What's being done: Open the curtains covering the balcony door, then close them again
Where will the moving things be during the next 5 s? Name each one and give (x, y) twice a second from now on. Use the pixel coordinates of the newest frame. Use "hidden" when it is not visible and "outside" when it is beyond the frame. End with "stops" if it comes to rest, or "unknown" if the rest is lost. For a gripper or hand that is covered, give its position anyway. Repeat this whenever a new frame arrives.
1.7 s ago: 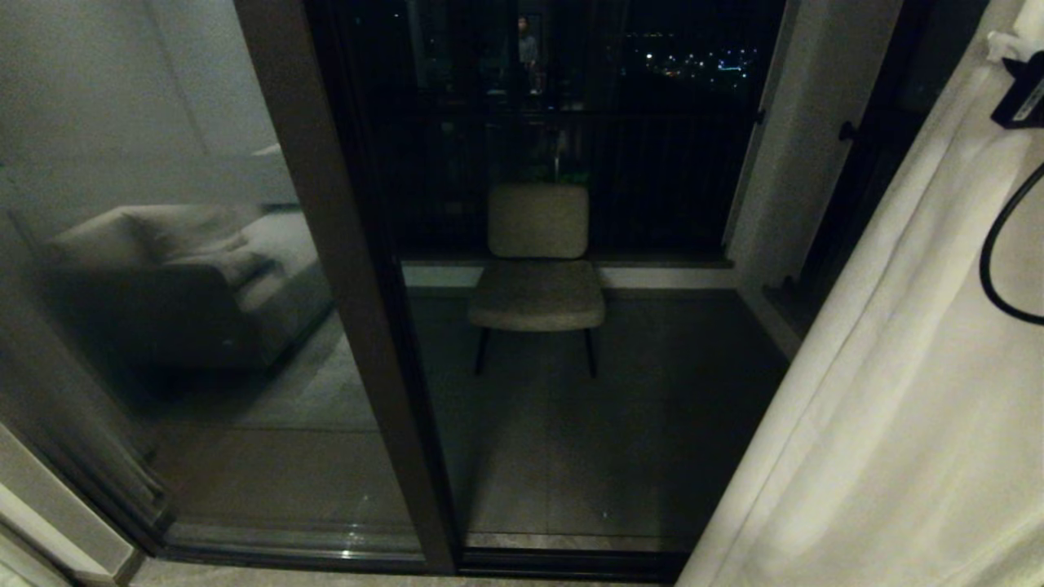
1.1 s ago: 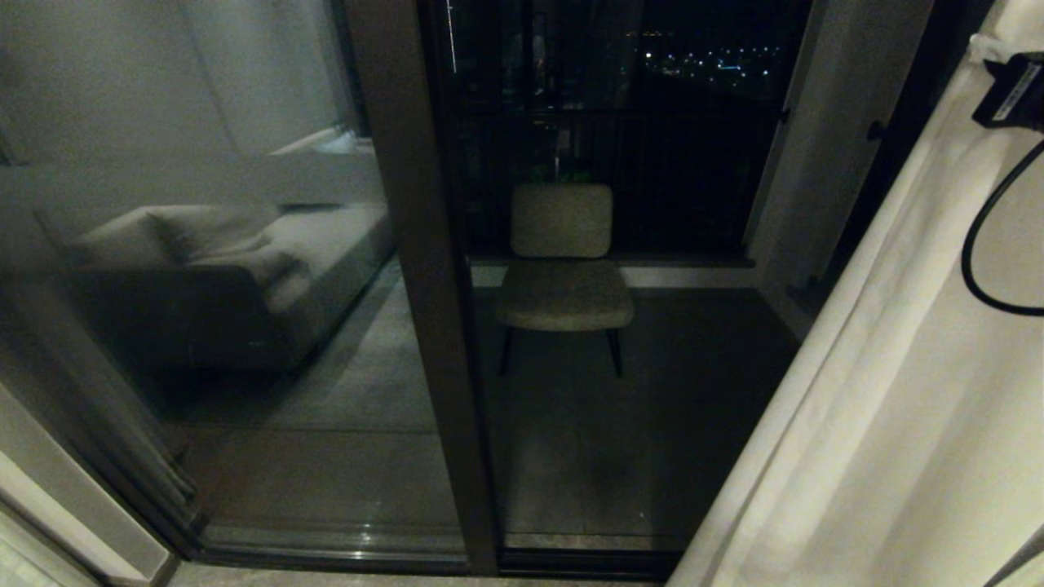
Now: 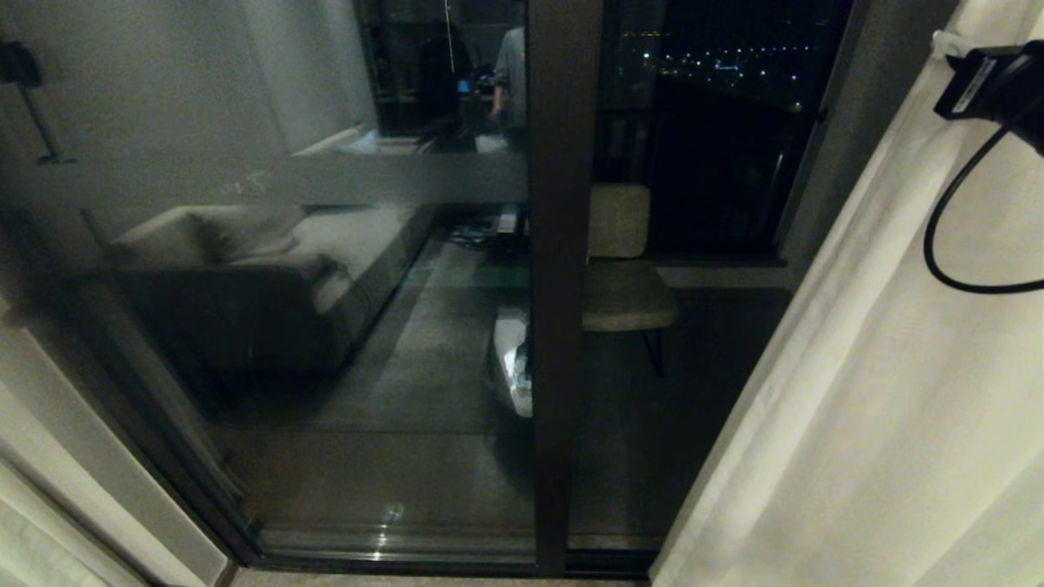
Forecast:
white sheer curtain: (897, 362) (898, 361) (898, 361) (900, 359) (900, 357) (899, 359) (894, 359) (886, 345) (879, 335) (873, 333) (871, 331)
white sheer curtain: (49, 535) (59, 516) (68, 496) (78, 471) (88, 445) (97, 426) (103, 414) stops
robot's right gripper: (923, 39) (917, 38) (916, 39) (916, 39) (910, 44) (909, 47) (908, 46) (869, 46) (817, 54) (805, 64) (808, 74)

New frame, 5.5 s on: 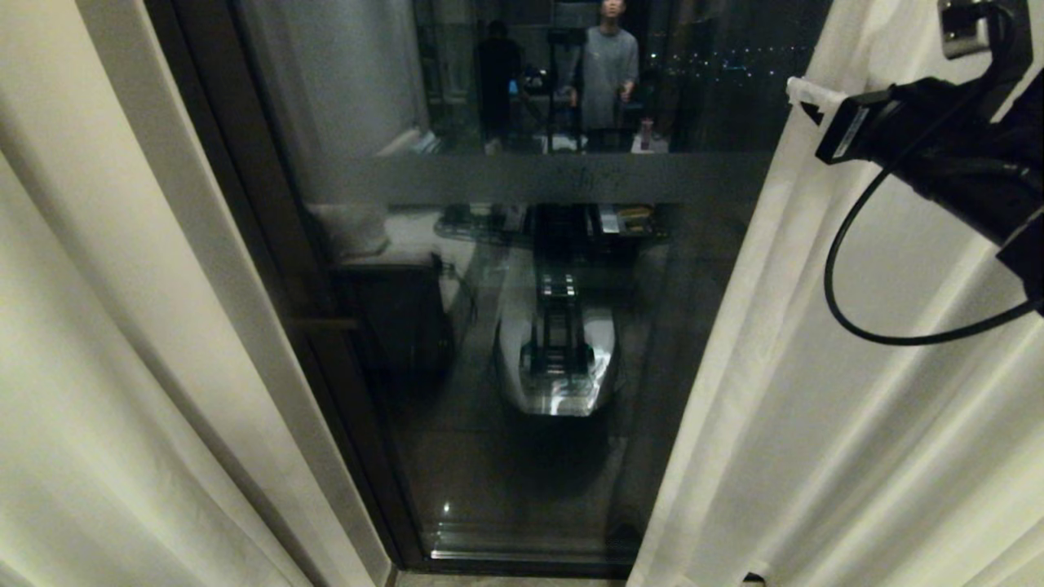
white sheer curtain: (866, 326) (877, 340) (896, 349) (909, 350) stops
robot's right gripper: (814, 72) (843, 86) (949, 137) outside outside stops

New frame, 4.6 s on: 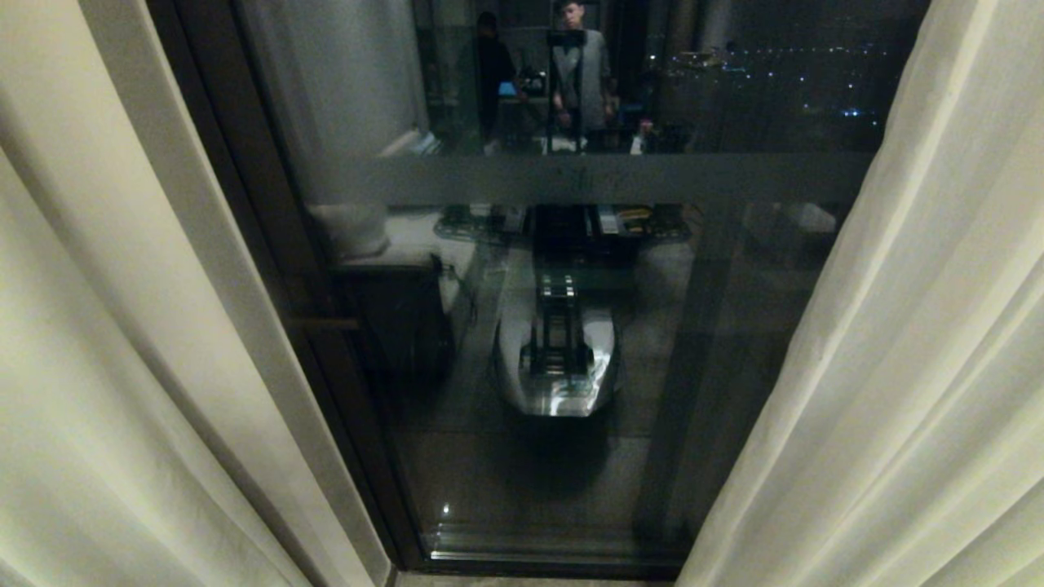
white sheer curtain: (909, 349) (906, 349) (935, 386) (946, 412) stops
white sheer curtain: (103, 414) (103, 414) (114, 395) (124, 380) stops

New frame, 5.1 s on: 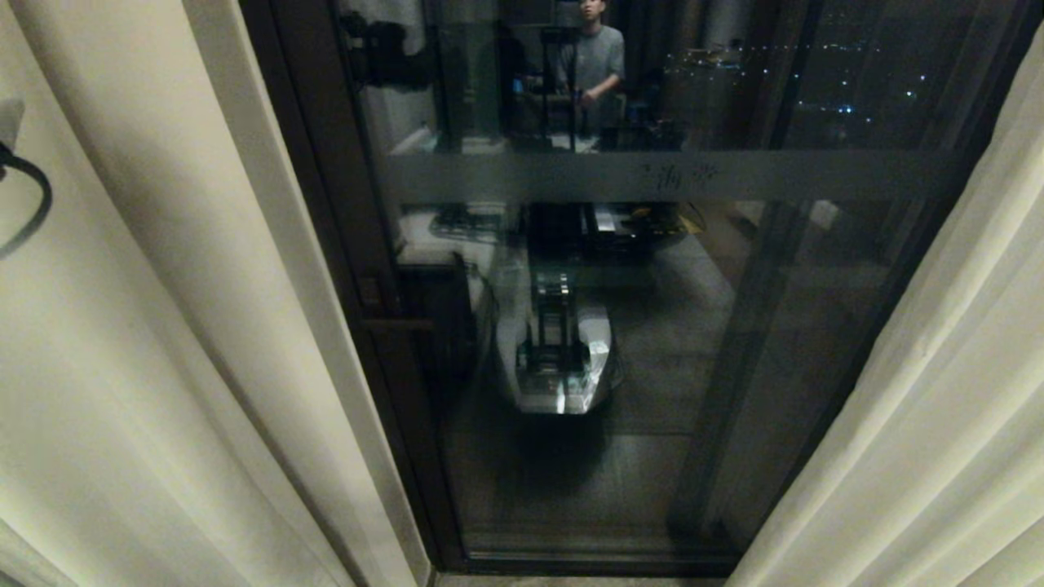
white sheer curtain: (121, 383) (121, 383) (121, 383) (121, 383) (122, 380) (121, 379) (125, 373) (129, 367) (134, 359) stops
robot's left gripper: outside outside outside outside outside outside outside (33, 63) (102, 44) (131, 50) (117, 59)

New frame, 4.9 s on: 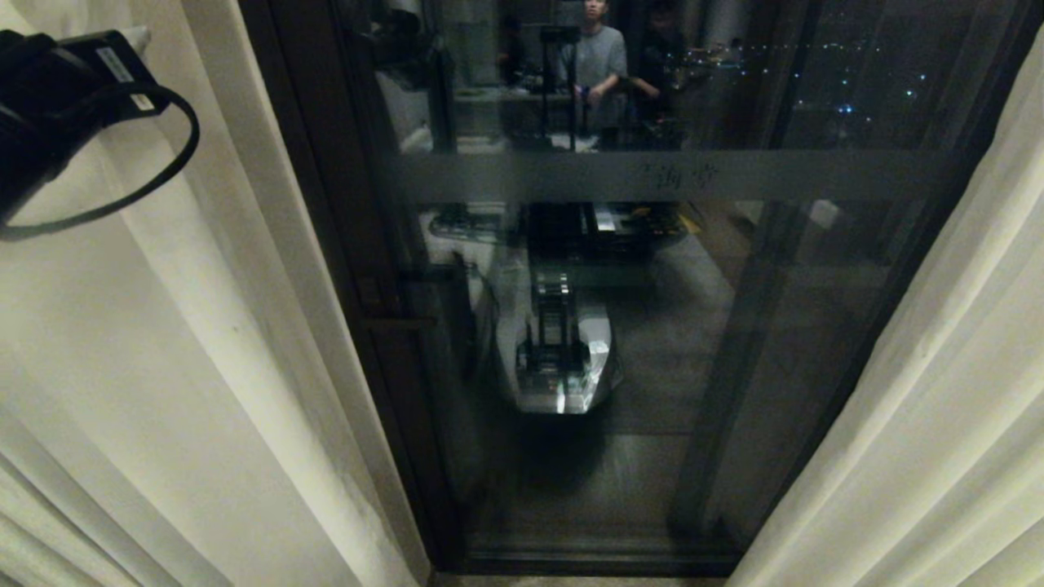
white sheer curtain: (946, 403) (937, 389) (904, 347) (869, 325) (842, 311) (805, 298) (767, 285) (722, 273) (685, 266) (683, 266) (674, 264)
white sheer curtain: (140, 354) (140, 354) (137, 353) (135, 347) (142, 340) (151, 333) (153, 334) stops
robot's left gripper: (118, 57) (116, 59) (120, 59) (138, 62) (175, 72) (195, 78) (194, 77) (197, 76) (199, 78) stops

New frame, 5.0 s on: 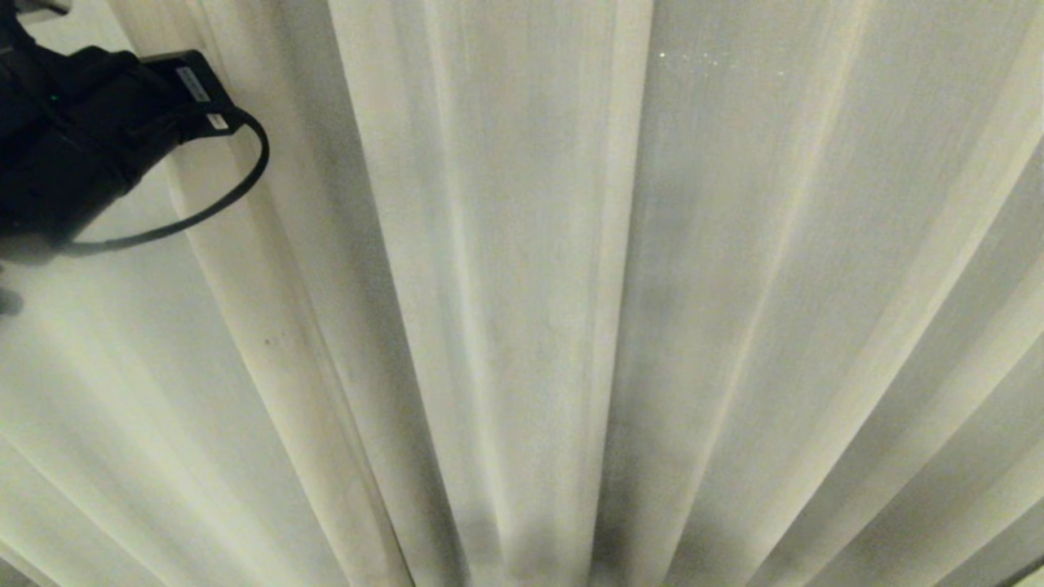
white sheer curtain: (674, 264) (680, 261) (698, 264) (695, 261) (694, 261) (699, 266) (707, 266) (702, 264) (684, 261) (668, 261) (656, 261)
white sheer curtain: (160, 333) (169, 334) (183, 331) (183, 331) (185, 328) (201, 317) (200, 321) (189, 328) (171, 335) (158, 337) (148, 339)
robot's left gripper: (207, 78) (208, 75) (213, 74) (213, 75) (239, 82) (321, 69) (326, 77) (222, 60) (196, 79) (189, 86) (129, 134)

